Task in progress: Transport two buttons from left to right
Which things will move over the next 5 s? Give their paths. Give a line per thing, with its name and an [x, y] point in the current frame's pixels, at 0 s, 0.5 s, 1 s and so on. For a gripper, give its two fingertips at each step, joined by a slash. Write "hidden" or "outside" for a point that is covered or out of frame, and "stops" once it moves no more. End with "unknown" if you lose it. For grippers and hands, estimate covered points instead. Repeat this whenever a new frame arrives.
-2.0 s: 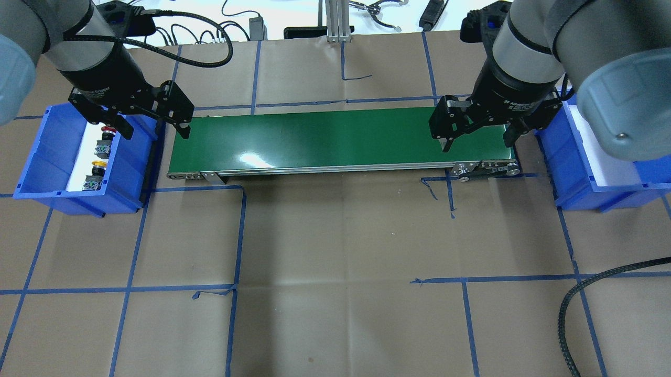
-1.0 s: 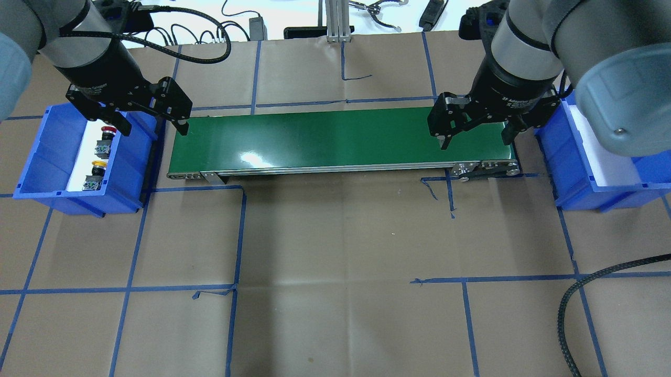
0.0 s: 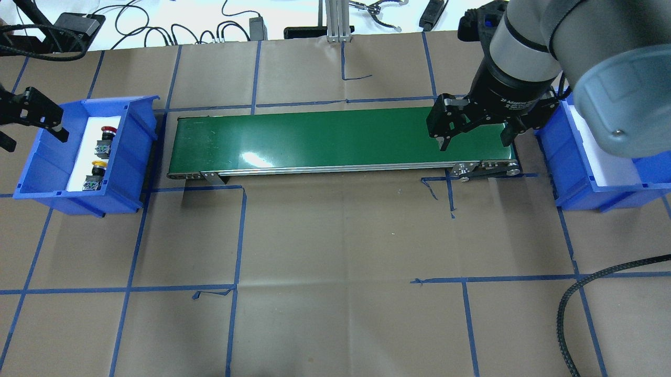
yellow-capped push button: [95, 175] [95, 175] [95, 175] [95, 175] [95, 175] [95, 175] [93, 175] [69, 160] [50, 141] [95, 130] [166, 127]
robot's left gripper: [17, 147]/[65, 138] [9, 156]/[51, 151] [39, 159]/[77, 155] [62, 164]/[98, 162] [74, 177]/[108, 175] [81, 180]/[114, 178] [89, 178]/[104, 177] [70, 164]/[86, 163] [45, 141]/[61, 140] [95, 123]/[112, 121] [174, 123]/[190, 120]

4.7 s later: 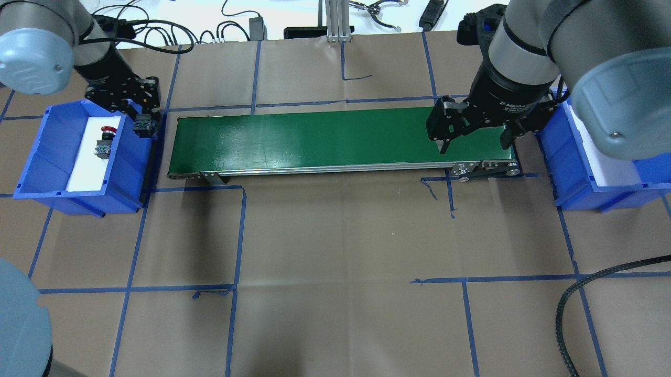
yellow-capped push button: [146, 121] [184, 132] [213, 141] [219, 144] [229, 143] [239, 143] [247, 143] [255, 143] [264, 142] [275, 141] [284, 141]
robot's left gripper: [135, 120]/[152, 118] [194, 130]/[211, 127] [207, 144]/[223, 142] [191, 133]/[223, 128] [154, 101]/[197, 93] [108, 95]/[151, 88] [45, 112]/[85, 108] [51, 122]/[87, 119] [73, 135]/[107, 133] [86, 145]/[119, 143] [93, 147]/[117, 145]

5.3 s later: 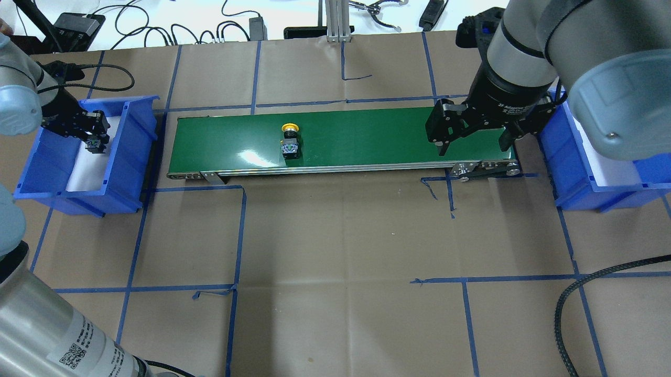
yellow-capped push button: [290, 141] [300, 141] [309, 140] [319, 140] [330, 139] [339, 138] [346, 138] [360, 137] [370, 137] [380, 137] [387, 136]
red-capped push button: [97, 137] [72, 123] [72, 111] [114, 102] [155, 106] [187, 123] [192, 130] [198, 133] [199, 133] [209, 134] [218, 134]
robot's left gripper: [93, 143]/[108, 141] [59, 126]/[76, 124] [65, 113]/[83, 111] [106, 106]/[124, 105] [153, 107]/[171, 105] [181, 128]/[199, 126] [191, 137]/[208, 136] [194, 136]/[210, 134] [194, 136]/[210, 134] [183, 133]/[216, 129] [166, 123]/[206, 118]
robot's right gripper: [442, 150]/[499, 146] [443, 150]/[499, 146] [442, 150]/[499, 146] [441, 154]/[498, 150] [441, 156]/[497, 152] [441, 156]/[497, 152] [442, 156]/[498, 152] [442, 156]/[498, 152] [441, 157]/[497, 153] [441, 154]/[497, 150] [436, 138]/[489, 134]

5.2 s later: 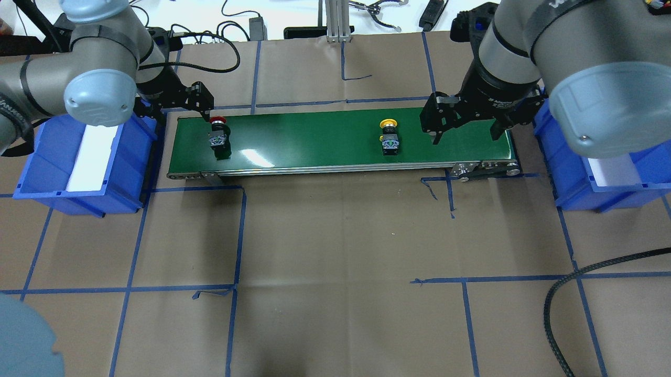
yellow-capped push button: [389, 136] [404, 136] [415, 135] [425, 135] [436, 134] [453, 119] [519, 86] [563, 98] [584, 128] [604, 159] [604, 163]
red-capped push button: [219, 134] [233, 134] [243, 133] [253, 133] [263, 132] [272, 131] [281, 131] [291, 131] [300, 130] [310, 130] [318, 130]
robot's left gripper: [159, 125]/[201, 119] [137, 138]/[187, 133] stops
robot's right gripper: [429, 130]/[480, 127] [412, 106]/[455, 103] [418, 113]/[457, 114] [417, 123]/[454, 125] [417, 135]/[451, 136] [439, 129]/[456, 127] [494, 84]/[514, 82] [596, 94]/[617, 91] [611, 140]/[629, 137] [596, 164]/[611, 161] [591, 160]/[617, 156]

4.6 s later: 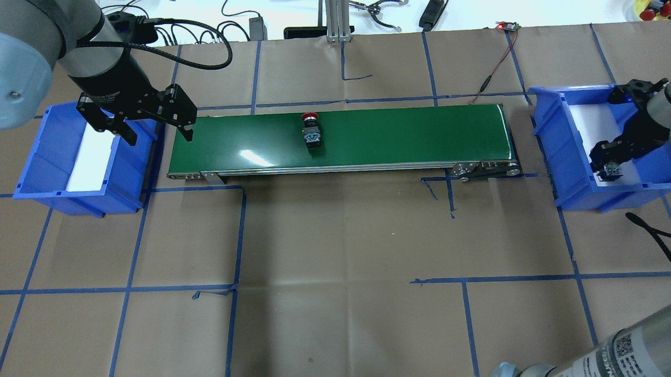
red-capped push button: [311, 130] [320, 130] [330, 129] [340, 129] [350, 128] [359, 128] [368, 127] [377, 127] [387, 127] [395, 126] [402, 126]
robot's right gripper: [594, 166]/[610, 163] [592, 156]/[621, 151] [594, 91]/[639, 83] [566, 32]/[618, 22] [503, 18]/[555, 7] [441, 21]/[494, 12] [419, 35]/[470, 29] [399, 61]/[447, 57] [399, 99]/[443, 95] [397, 104]/[439, 101] [396, 119]/[436, 117]

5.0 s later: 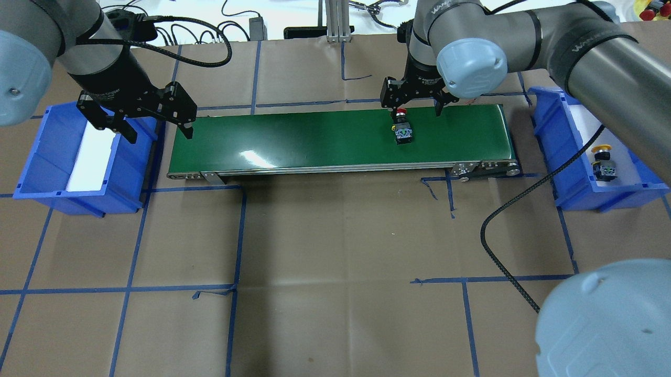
red-capped push button: [402, 126] [418, 124] [451, 111] [483, 97] [542, 81] [601, 69] [598, 90] [593, 113] [593, 125] stops
robot's right gripper: [397, 120]/[436, 117] [400, 126]/[437, 124] [412, 128]/[438, 127] [460, 105]/[480, 105] [563, 70]/[586, 70] [590, 74]/[610, 72] [586, 95]/[604, 93] [582, 120]/[599, 119] [583, 127]/[602, 125] [587, 109]/[626, 105] [598, 74]/[646, 69]

